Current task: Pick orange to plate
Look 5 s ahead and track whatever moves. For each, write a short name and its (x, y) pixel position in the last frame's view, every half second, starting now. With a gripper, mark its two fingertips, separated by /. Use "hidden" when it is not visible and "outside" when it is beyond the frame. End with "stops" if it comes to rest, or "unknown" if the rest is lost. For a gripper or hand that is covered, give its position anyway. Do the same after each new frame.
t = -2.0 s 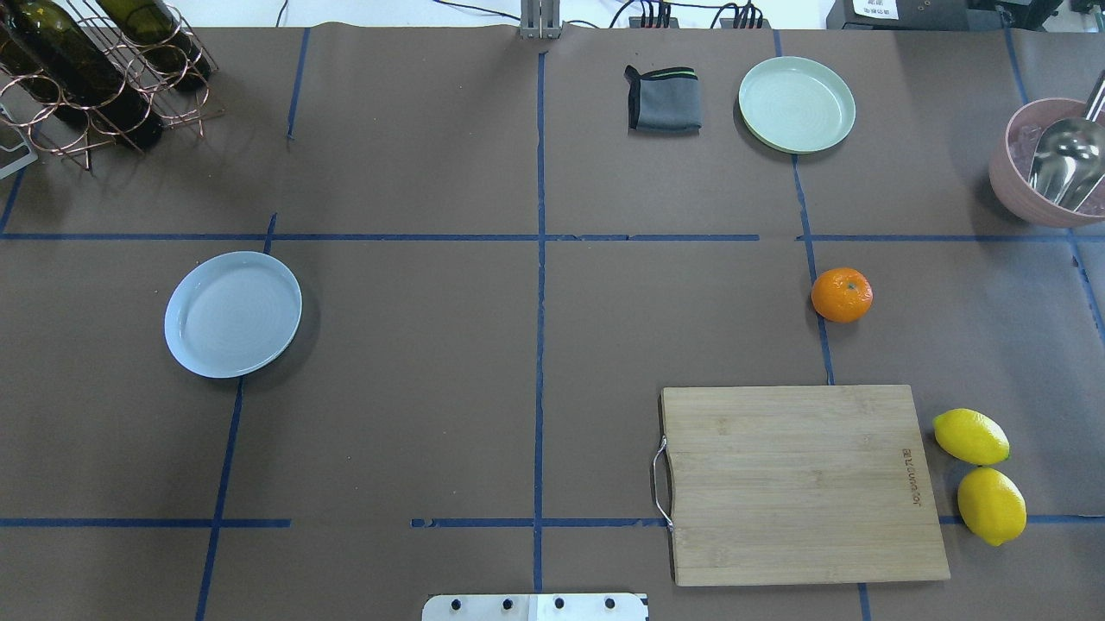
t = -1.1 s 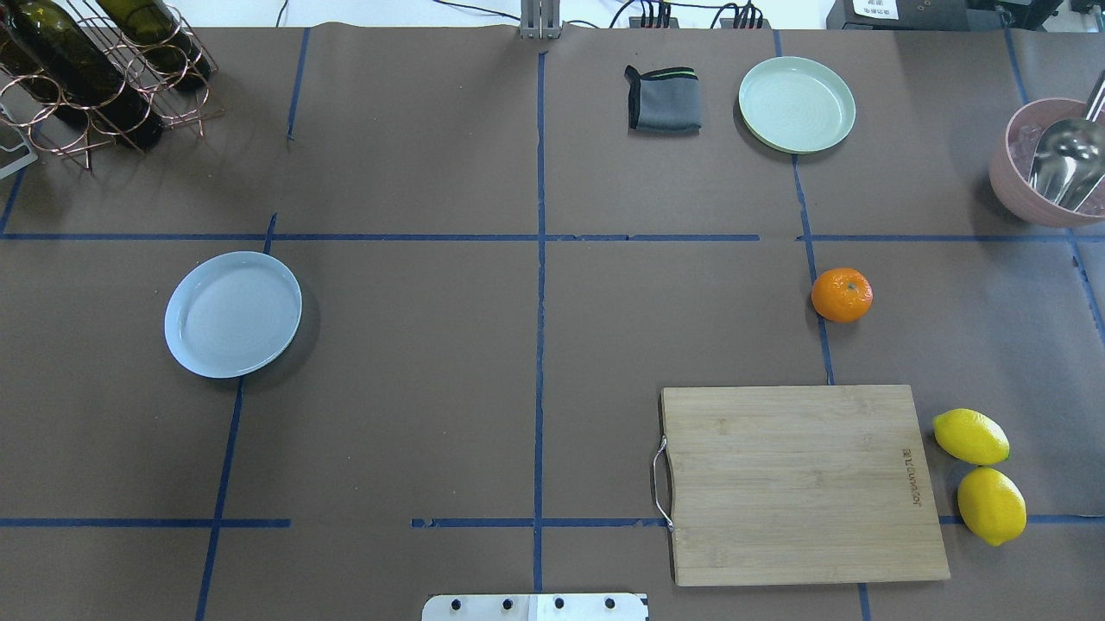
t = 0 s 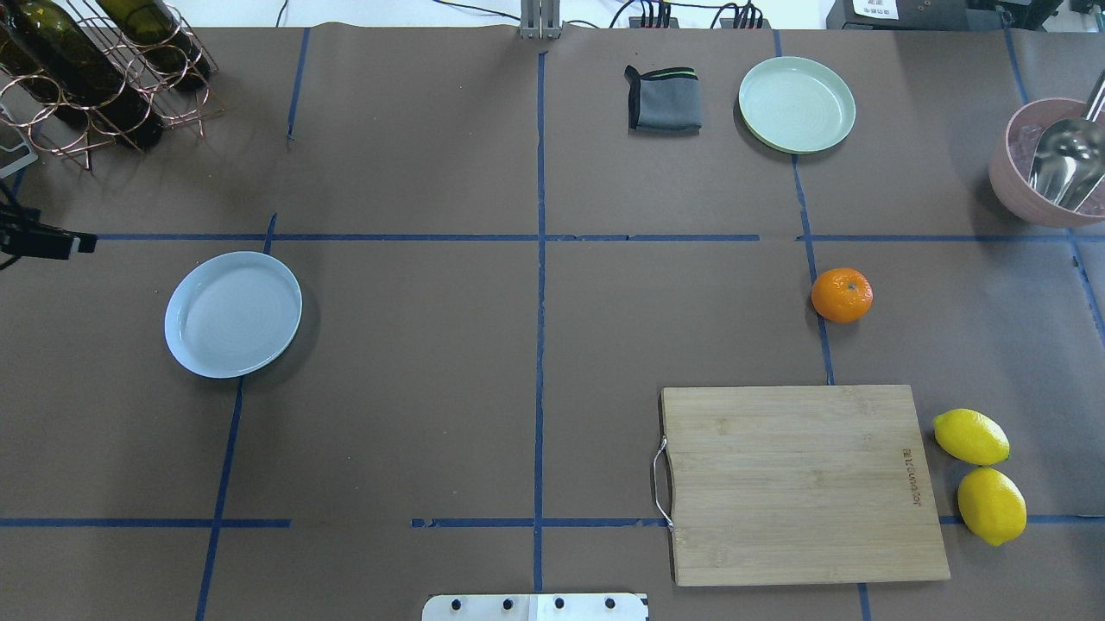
light blue plate: (233, 314) (233, 314) (233, 314) (233, 314) (254, 316) (376, 275) (497, 269) (519, 286) (541, 304) stops
robot's left gripper: (38, 215)/(90, 241) (134, 289)/(171, 290) (153, 309)/(184, 308) (165, 315)/(184, 314) (192, 314)/(194, 314) (282, 285)/(283, 285) (428, 261)/(429, 261) (480, 294)/(481, 294) (469, 296)/(497, 298) (376, 240)/(435, 260) (115, 153)/(175, 185)

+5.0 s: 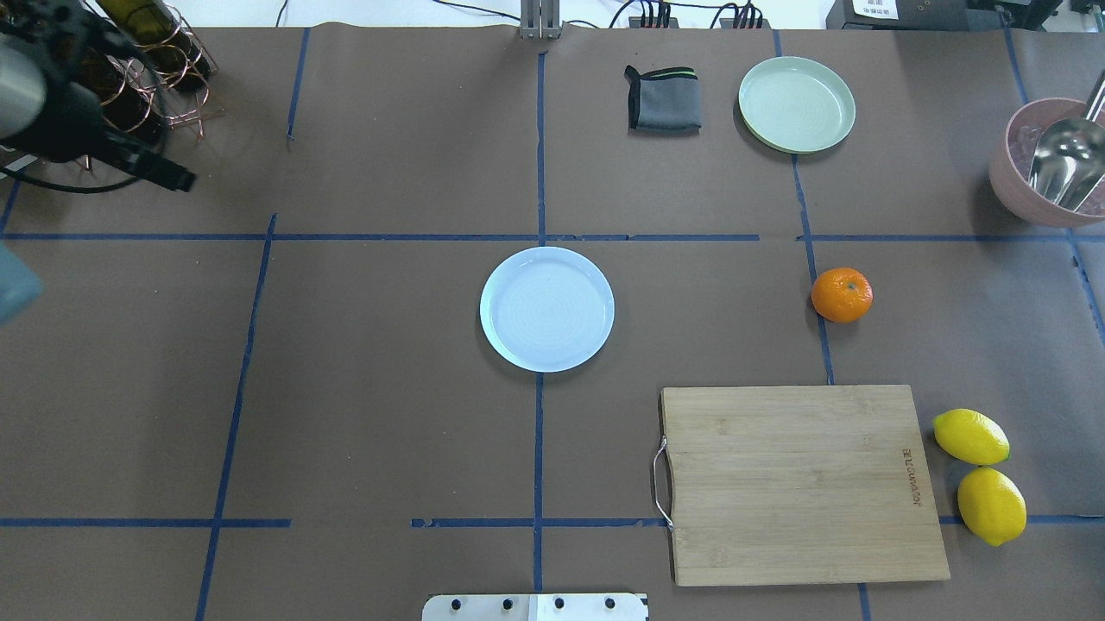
orange: (841, 295) (841, 295) (841, 295) (841, 295) (841, 295) (841, 295) (841, 295) (809, 290) (668, 293) (610, 298) (552, 302)
robot's left gripper: (115, 153)/(175, 185) outside outside outside stops
robot's right gripper: outside (1094, 228)/outside (982, 240)/(1045, 225) (854, 266)/(918, 254) (815, 283)/(877, 272) (815, 294)/(876, 282) (805, 293)/(864, 281) (766, 280)/(817, 271) (637, 283)/(693, 280) (540, 288)/(593, 290) (529, 294)/(580, 297)

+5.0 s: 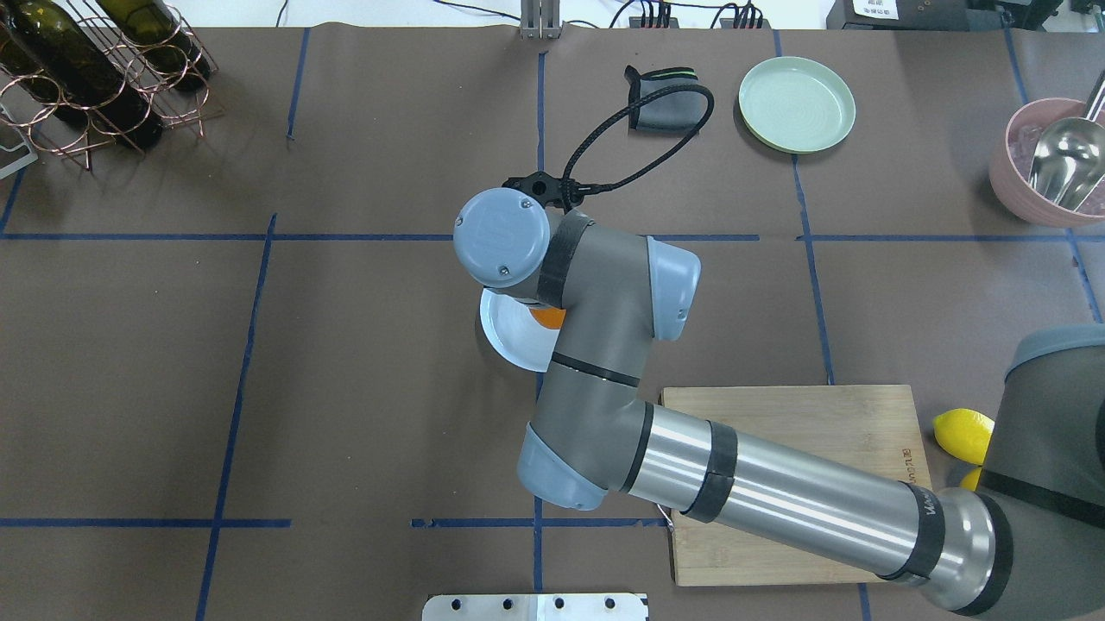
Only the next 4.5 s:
robot's right gripper: (529, 294)/(580, 297) (530, 293)/(579, 296) (510, 284)/(571, 289) (553, 245)/(622, 243) (778, 209)/(852, 187) (1055, 206)/outside outside outside stops

